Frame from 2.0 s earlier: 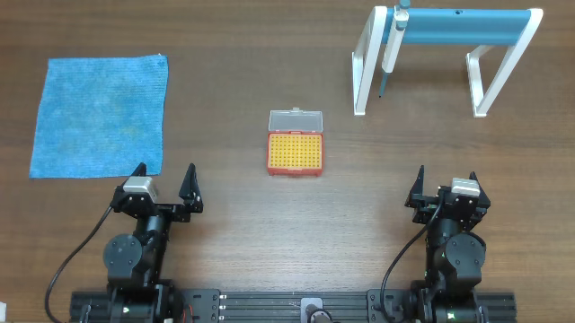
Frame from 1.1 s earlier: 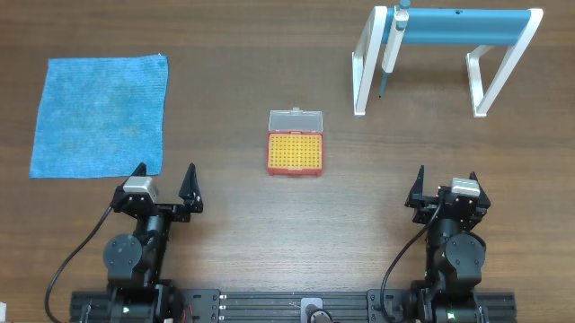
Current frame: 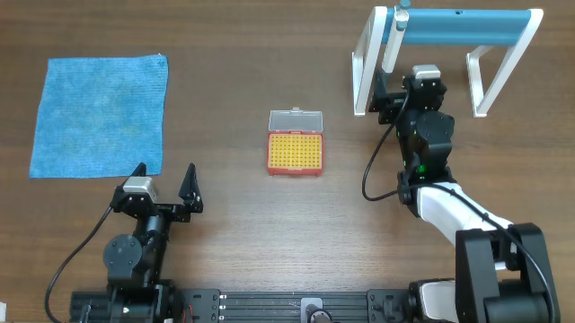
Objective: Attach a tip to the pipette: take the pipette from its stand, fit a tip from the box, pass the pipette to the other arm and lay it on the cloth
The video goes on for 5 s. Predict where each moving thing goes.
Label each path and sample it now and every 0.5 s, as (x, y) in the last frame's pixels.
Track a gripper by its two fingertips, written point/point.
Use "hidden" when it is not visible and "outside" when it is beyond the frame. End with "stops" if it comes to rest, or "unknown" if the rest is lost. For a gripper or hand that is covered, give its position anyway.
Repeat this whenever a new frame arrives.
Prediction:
white and blue pipette: (394, 45) (395, 45) (395, 45) (402, 43) (411, 59) (315, 112) (287, 104) (288, 107) (286, 105) (287, 107) (292, 96)
robot's right gripper: (380, 68)/(420, 67) (389, 57)/(429, 59) (386, 48)/(426, 49) (396, 49)/(401, 49) (403, 56)/(408, 56) (300, 117)/(304, 114) (278, 109)/(282, 106) (279, 114)/(283, 111) (278, 113)/(281, 110) (279, 115)/(282, 112) (281, 98)/(285, 94)

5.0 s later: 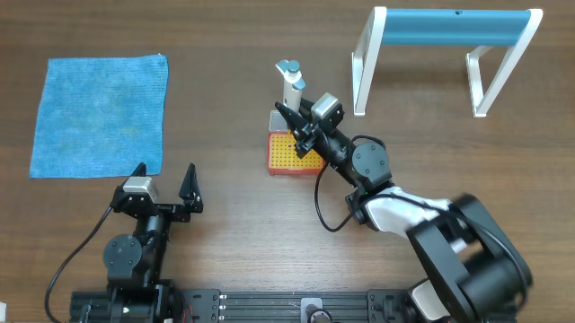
white and blue pipette: (292, 96) (303, 123) (287, 148) (287, 148) (283, 149) (266, 147) (193, 131) (110, 117) (86, 108) stops
yellow pipette tip: (293, 144) (317, 188) (304, 223) (301, 232) (298, 235) (289, 232) (229, 204) hidden hidden hidden hidden
robot's left gripper: (144, 160)/(190, 161) (144, 160)/(190, 161) (203, 168)/(212, 175) (230, 172)/(218, 164) (300, 136)/(298, 142) (297, 132)/(297, 133) (188, 112)/(189, 107) (90, 89)/(96, 85) (83, 77)/(91, 76) (94, 85)/(101, 85) (81, 97)/(120, 95)
robot's right gripper: (281, 98)/(285, 94) (293, 137)/(296, 133) (277, 171)/(280, 167) (277, 171)/(279, 168) (276, 174)/(278, 171) (267, 186)/(286, 163) (330, 155)/(348, 158) (330, 150)/(350, 157) (332, 142)/(350, 159) (334, 135)/(351, 153) (334, 135)/(351, 153)

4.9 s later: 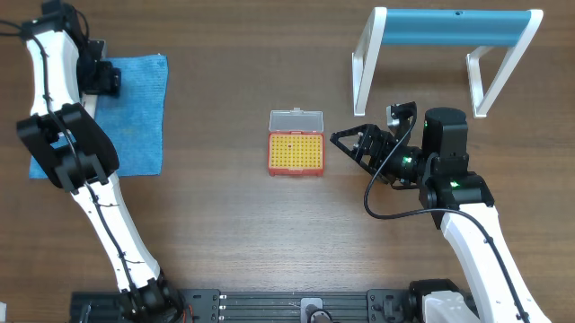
robot's left gripper: (81, 88)/(117, 87) (43, 41)/(93, 33) (104, 190)/(160, 184) (112, 237)/(163, 229) (99, 155)/(153, 157) (143, 161)/(186, 160) stops
robot's right gripper: (334, 135)/(351, 153) (372, 122)/(408, 124) (399, 182)/(442, 184) (400, 215)/(442, 221) (400, 215)/(442, 222) (400, 215)/(442, 222) (400, 215)/(442, 222) (420, 154)/(463, 161) (406, 166)/(453, 165) stops

